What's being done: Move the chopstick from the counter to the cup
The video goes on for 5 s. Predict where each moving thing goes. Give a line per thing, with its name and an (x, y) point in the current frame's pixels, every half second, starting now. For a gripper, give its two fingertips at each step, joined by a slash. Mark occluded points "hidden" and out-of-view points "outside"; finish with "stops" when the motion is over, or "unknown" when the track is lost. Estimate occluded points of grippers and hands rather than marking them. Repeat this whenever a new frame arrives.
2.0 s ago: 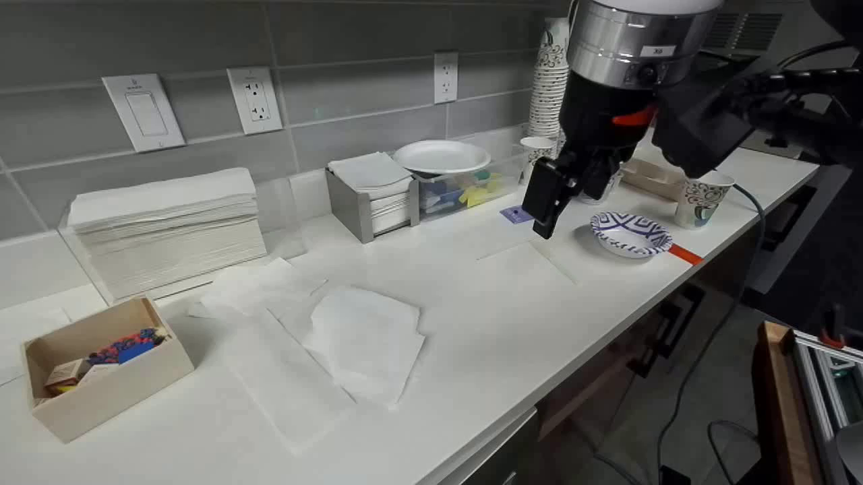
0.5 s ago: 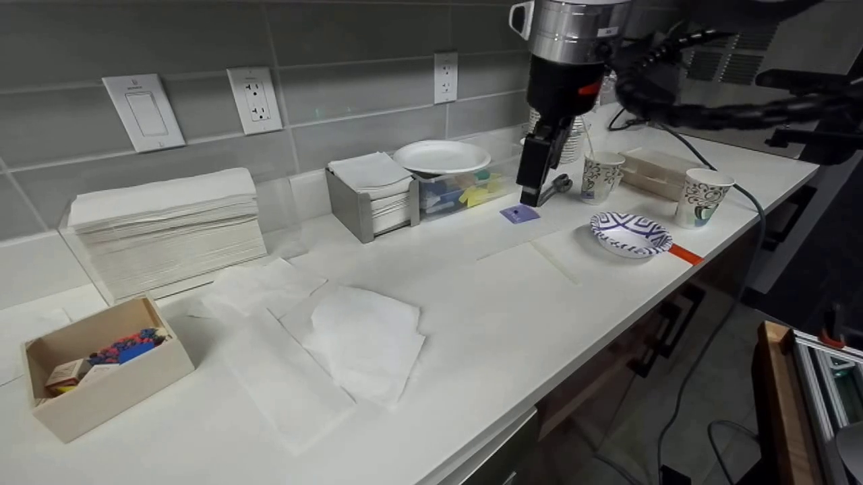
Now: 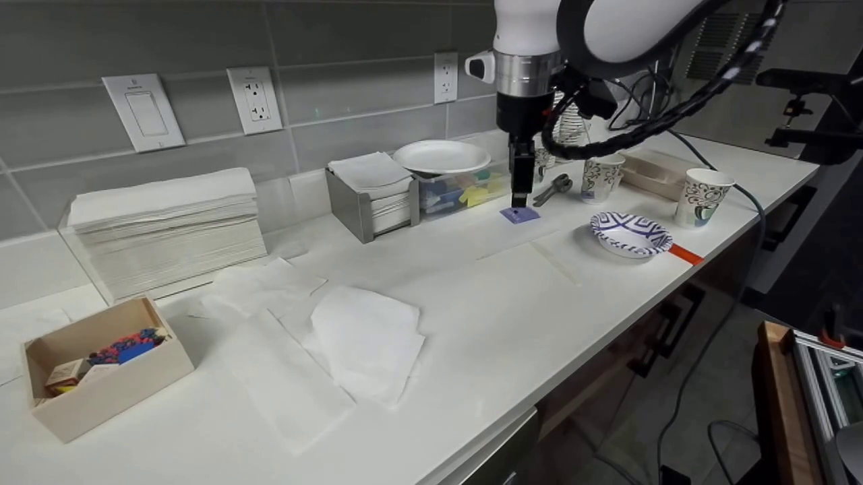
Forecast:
pale wooden chopstick: (519, 244) (519, 244) (519, 244) (519, 244) (519, 244) (519, 244) (519, 244) (519, 244) (518, 243) (511, 233) (510, 209)
gripper: (516, 173)/(519, 205) (512, 197)/(527, 225) (511, 201)/(526, 229) (510, 204)/(525, 231) (501, 228)/(524, 248) (487, 234)/(514, 254) (484, 235)/(511, 256) (489, 241)/(506, 254) (495, 249)/(497, 250) (490, 247)/(492, 248) (479, 211)/(480, 213)

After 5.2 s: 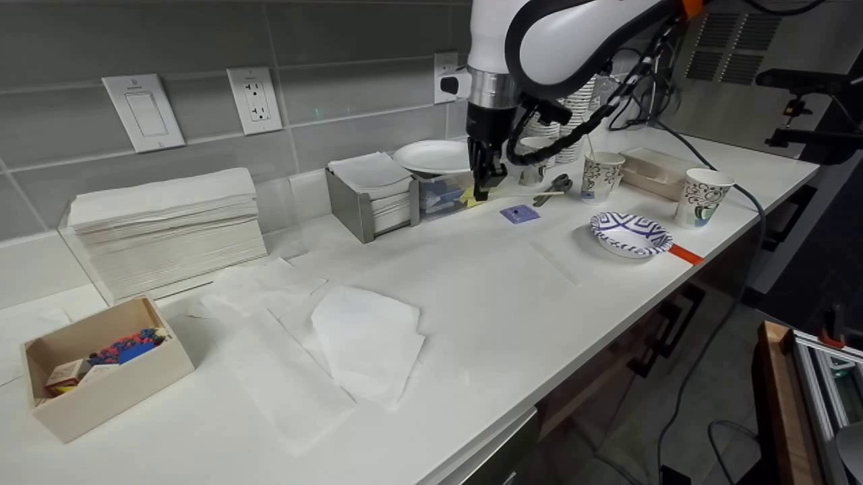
pale wooden chopstick: (512, 195) (516, 188) (515, 174) (535, 152) (556, 130) (574, 112) (580, 113) (579, 112) (582, 104) (586, 103) (588, 119)
gripper: (480, 198)/(481, 200) (484, 188)/(484, 190) (482, 169)/(483, 170) (502, 118)/(502, 119) (529, 98)/(529, 99) (558, 86)/(557, 86) (566, 83)/(565, 83) (565, 83)/(564, 83) (567, 71)/(566, 71) (578, 67)/(577, 67) (579, 85)/(578, 85)

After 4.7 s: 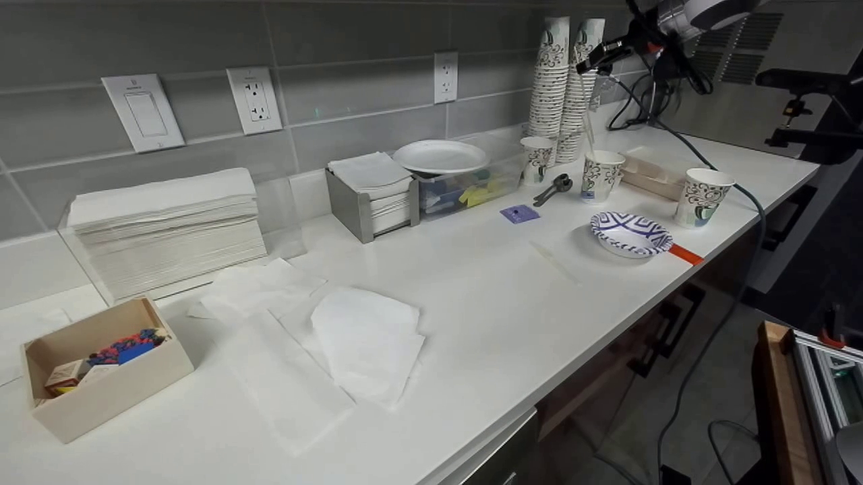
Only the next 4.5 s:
pale wooden chopstick: (587, 105) (588, 125) (590, 140) (593, 150) (594, 157) stops
gripper: (579, 71)/(578, 71) (580, 91)/(578, 92) (579, 108)/(578, 108) (582, 122)/(581, 122) (586, 127)/(585, 127) (590, 128)/(585, 131) (604, 111)/(595, 120) (627, 98)/(619, 112) (669, 99)/(662, 117) (699, 82)/(686, 91)

